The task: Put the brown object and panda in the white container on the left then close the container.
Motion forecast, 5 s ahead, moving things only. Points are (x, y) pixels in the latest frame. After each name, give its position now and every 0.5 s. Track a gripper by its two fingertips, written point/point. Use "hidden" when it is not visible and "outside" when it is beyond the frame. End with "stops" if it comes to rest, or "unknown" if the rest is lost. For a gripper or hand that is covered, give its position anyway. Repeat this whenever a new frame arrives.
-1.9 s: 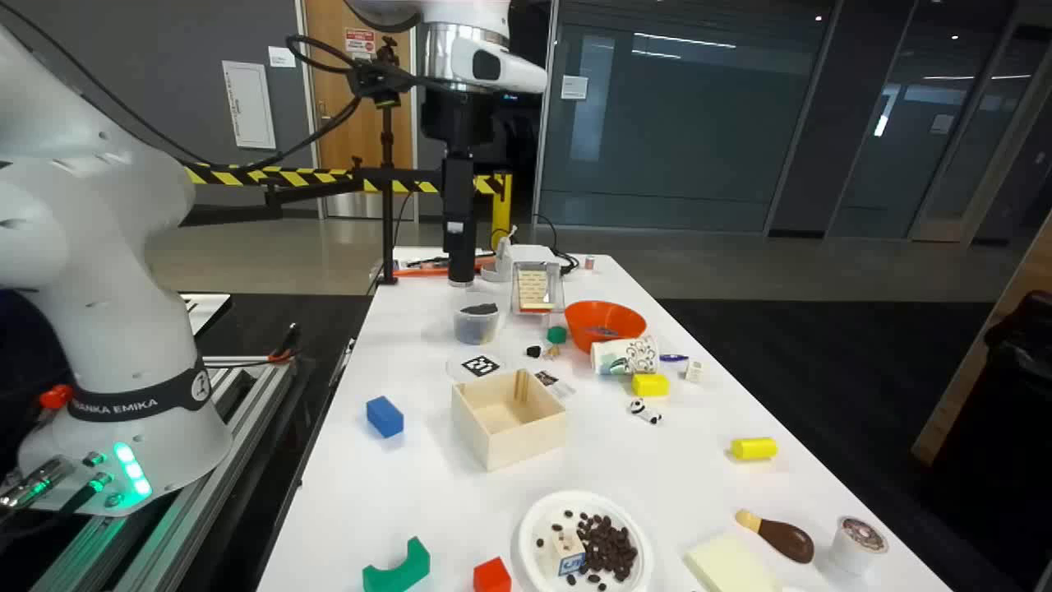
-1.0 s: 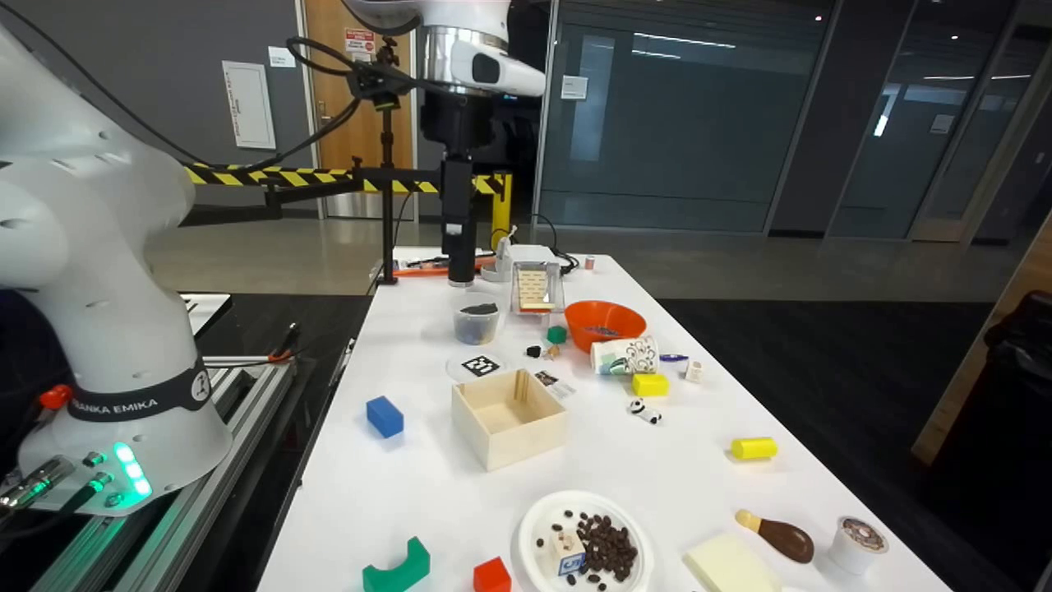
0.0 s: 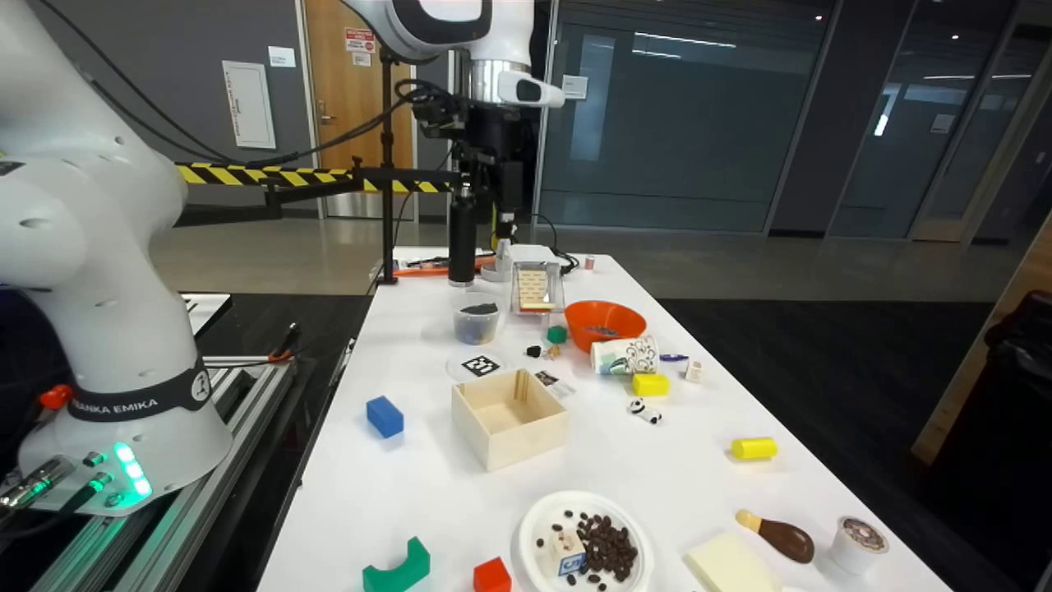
gripper: (504, 238)/(485, 226) (509, 250)/(489, 234) (538, 286)/(516, 267) (551, 302)/(526, 282) (562, 304)/(528, 291) (580, 315)/(542, 307) (580, 320)/(541, 312) (573, 338)/(534, 327) (567, 349)/(530, 337) (561, 348)/(540, 341) (564, 348)/(542, 341)

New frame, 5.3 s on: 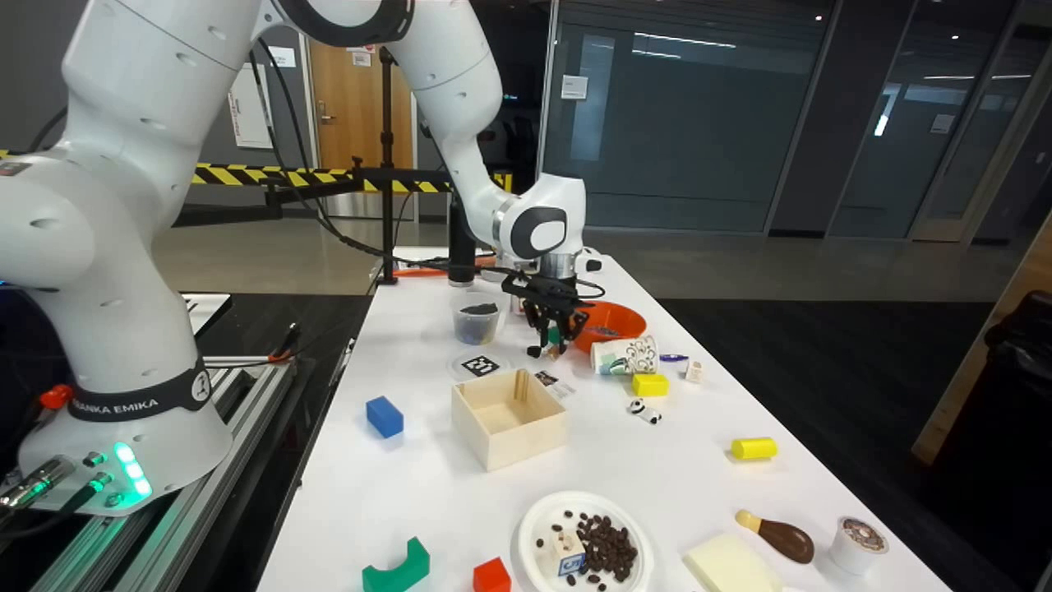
small brown toy: (552, 352) (551, 341) (549, 331) (535, 303) (528, 286) (530, 285) hidden hidden hidden hidden hidden
gripper: (563, 351)/(546, 346) (560, 348)/(554, 347) (555, 330)/(549, 328) (539, 300)/(533, 298) (528, 281)/(523, 279) (537, 277)/(532, 275) (544, 283)/(530, 277) (575, 271)/(542, 262) (618, 274)/(579, 267) (632, 309)/(600, 296) (612, 333)/(592, 313)

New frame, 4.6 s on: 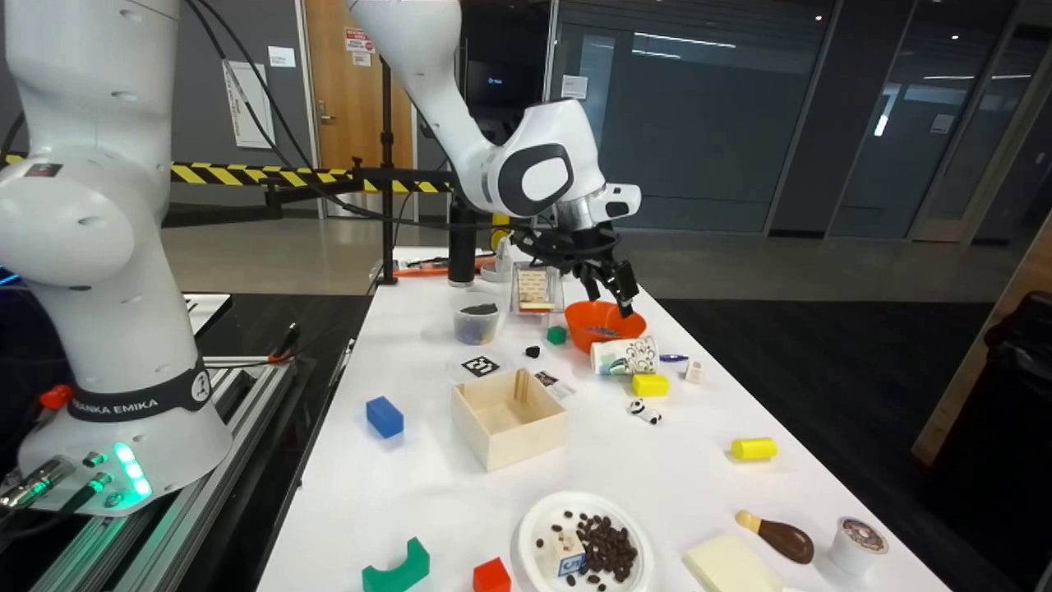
gripper: (627, 314)/(597, 299) (612, 338)/(594, 316) (623, 354)/(616, 324) (634, 376)/(636, 343) (631, 381)/(636, 348) (632, 381)/(640, 349) (631, 386)/(644, 355) (636, 400)/(651, 370) (643, 406)/(653, 385) (644, 416)/(655, 395) (646, 417)/(651, 407)

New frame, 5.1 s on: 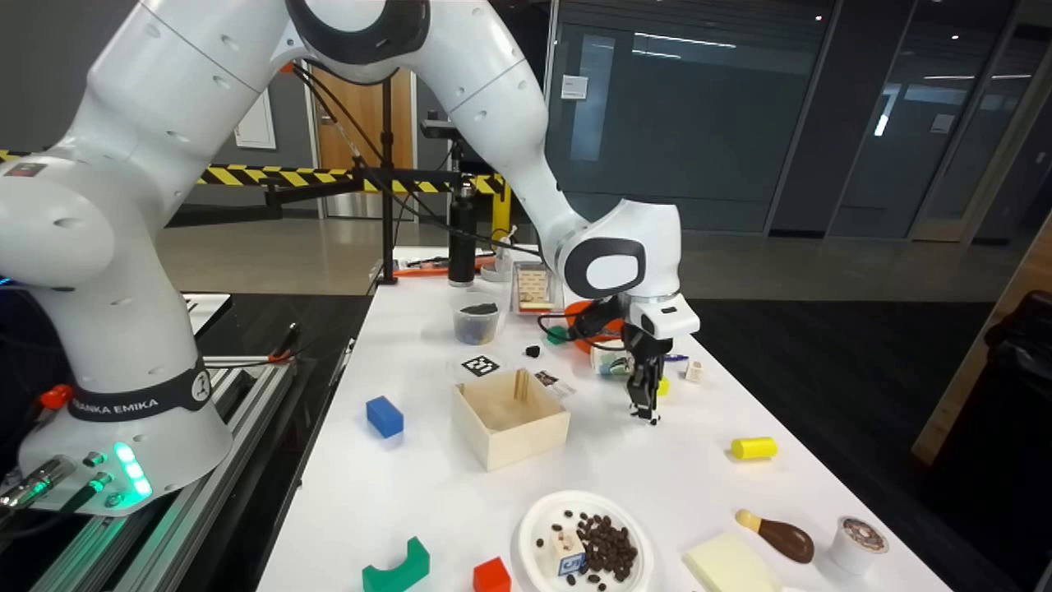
panda toy: (644, 411) (644, 411) (646, 414) (625, 378) (605, 342) (584, 307) (568, 299) (551, 292) (539, 286) (534, 282) (537, 277)
gripper: (646, 417)/(650, 408) (646, 417)/(650, 408) (644, 420)/(648, 412) (648, 399)/(651, 391) (639, 355)/(641, 348) (584, 313)/(582, 306) (562, 303)/(560, 295) (554, 300)/(551, 293) (539, 290)/(535, 283) (530, 288)/(525, 280) (537, 280)/(532, 273)

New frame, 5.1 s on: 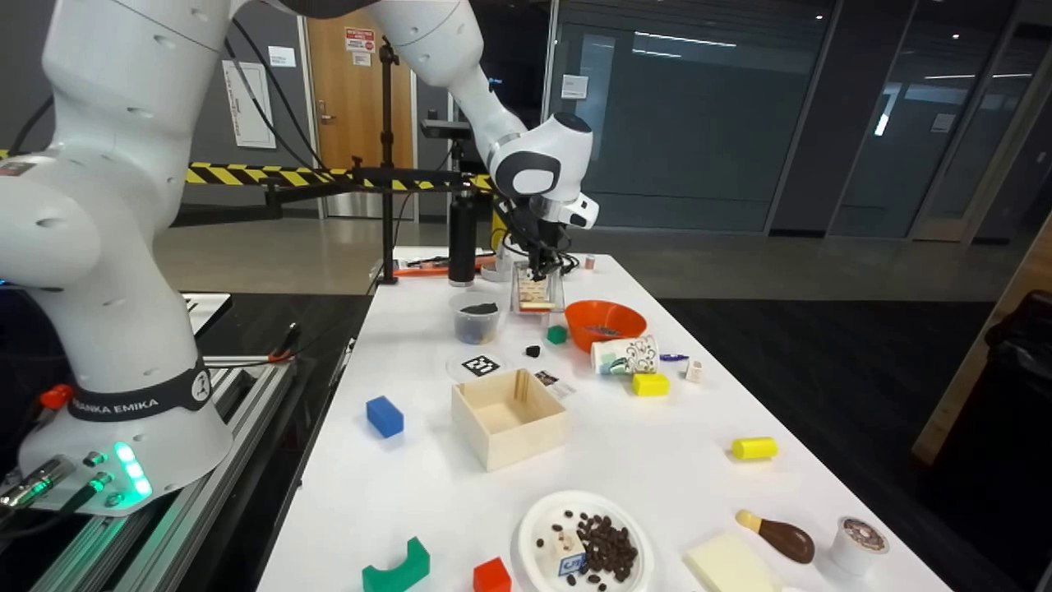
gripper: (538, 280)/(533, 273) (545, 282)/(540, 275) (543, 289)/(534, 277) (556, 295)/(538, 270) (562, 309)/(545, 282) (551, 316)/(538, 286) (544, 317)/(535, 285) (542, 321)/(535, 288) (540, 323)/(535, 301) (538, 319)/(536, 308) (540, 302)/(539, 297)

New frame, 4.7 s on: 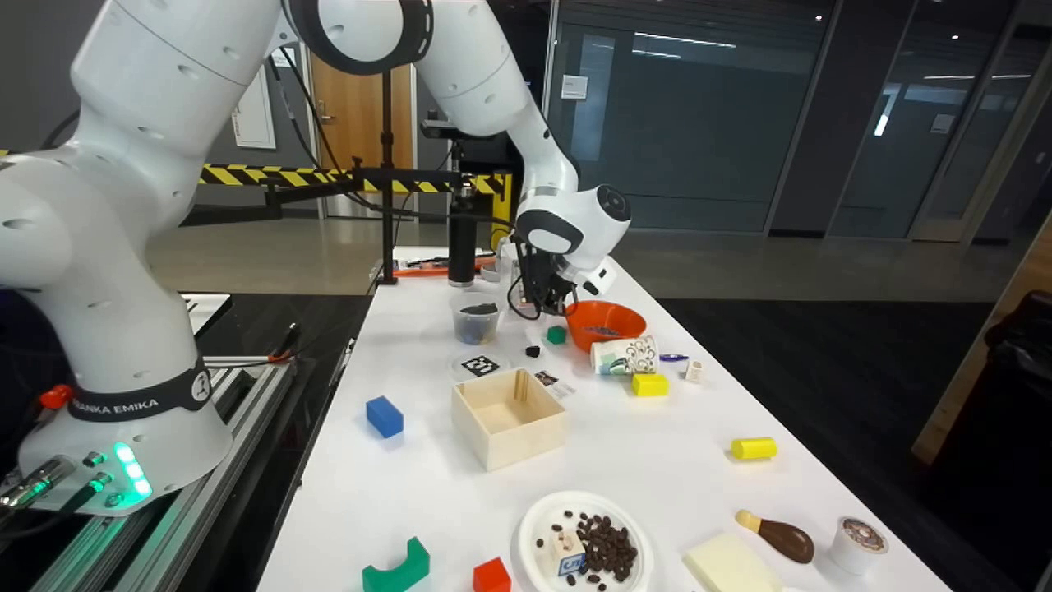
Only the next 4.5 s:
white container with clear lid: (526, 281) (515, 281) (506, 281) stops
gripper: (540, 311)/(538, 306) (539, 294)/(538, 290) (534, 276)/(533, 274) (527, 269)/(526, 267) (533, 263)/(521, 252) (550, 258)/(524, 240) (568, 260)/(545, 247) (556, 230)/(536, 224) (564, 230)/(543, 217) (563, 229)/(542, 217)

